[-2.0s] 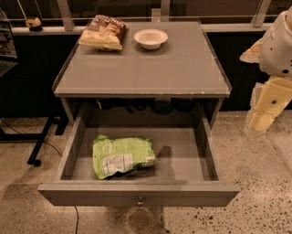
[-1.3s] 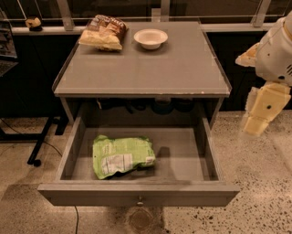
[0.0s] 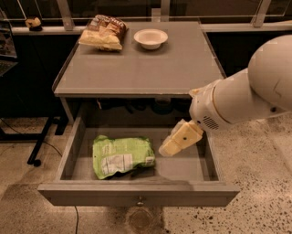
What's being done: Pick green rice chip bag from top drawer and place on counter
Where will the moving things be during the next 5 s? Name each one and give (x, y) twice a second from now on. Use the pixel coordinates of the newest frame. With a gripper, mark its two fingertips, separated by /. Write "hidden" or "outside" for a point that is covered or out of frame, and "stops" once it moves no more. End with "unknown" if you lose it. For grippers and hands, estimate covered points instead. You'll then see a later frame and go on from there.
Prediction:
robot gripper: (163, 154)/(162, 146) (151, 148)/(151, 140) (146, 146)/(145, 139) (137, 150)/(137, 143) (132, 155)/(132, 146) (129, 159)/(130, 149) (125, 164)/(127, 152) (126, 168)/(127, 155) (124, 167)/(125, 154) (118, 166)/(119, 153) (115, 165)/(116, 152)

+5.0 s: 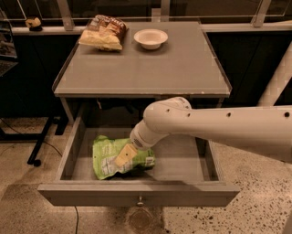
green rice chip bag: (123, 156) (124, 155) (122, 156) (121, 156) (121, 155) (121, 155) (121, 155) (127, 151) (133, 141) (136, 121) (136, 114)
robot gripper: (115, 165)/(116, 152) (114, 171)/(115, 156) (113, 174)/(114, 159) (114, 171)/(115, 162) (116, 167)/(116, 164) (116, 167)/(116, 164) (116, 167)/(116, 164) (122, 160)/(122, 157) (128, 151)/(128, 148) (130, 132)/(130, 128) (130, 125)/(130, 122)

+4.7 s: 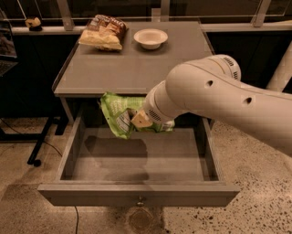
green rice chip bag: (136, 115) (136, 114) (137, 105) (135, 89) (131, 79) (127, 72) (125, 66) (118, 60) (119, 56) (120, 52) (121, 52)
robot gripper: (131, 125)/(131, 122) (130, 125)/(130, 122) (130, 116)/(130, 112) (127, 99)/(128, 96) (123, 88)/(123, 85) (119, 81)/(120, 78) (118, 75)/(119, 71) (112, 68)/(112, 65) (112, 65)/(113, 61) (114, 60)/(115, 57) (115, 60)/(116, 56)

